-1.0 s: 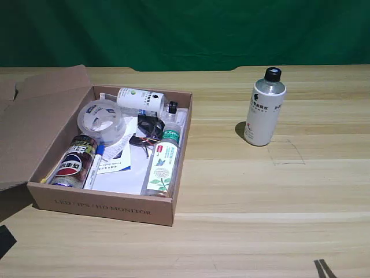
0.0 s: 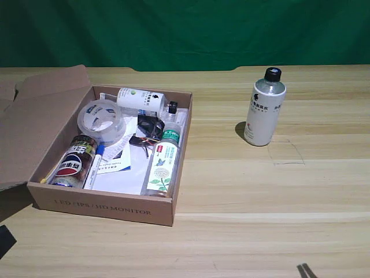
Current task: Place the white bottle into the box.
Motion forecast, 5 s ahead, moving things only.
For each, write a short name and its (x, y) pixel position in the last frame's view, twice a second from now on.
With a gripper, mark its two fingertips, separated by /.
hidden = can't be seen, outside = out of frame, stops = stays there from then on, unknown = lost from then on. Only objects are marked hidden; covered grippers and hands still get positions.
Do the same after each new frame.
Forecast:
white bottle with black cap: (264, 109) (264, 109) (264, 109) (264, 109) (264, 109) (264, 109) (264, 109) (264, 109) (266, 109) (276, 107) (287, 106)
gripper: outside outside (324, 175)/(363, 159) (323, 154)/(366, 143) (300, 126)/(339, 119) (266, 107)/(300, 106) (253, 111)/(287, 113) (247, 117)/(279, 118) (246, 118)/(276, 119) (255, 115)/(283, 116) (275, 112)/(299, 114)

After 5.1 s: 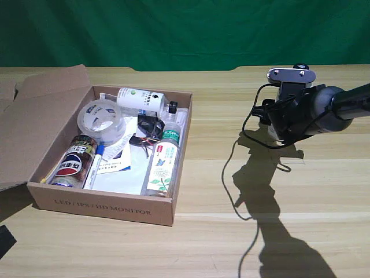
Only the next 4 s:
white bottle with black cap: (288, 105) (247, 88) (189, 90) (108, 132) (103, 155) (104, 160) stops
gripper: (274, 112)/(298, 114) (259, 96)/(283, 96) (163, 96)/(187, 90) (98, 147)/(121, 136) (89, 122)/(121, 107) (187, 12)/(191, 11) outside outside unknown

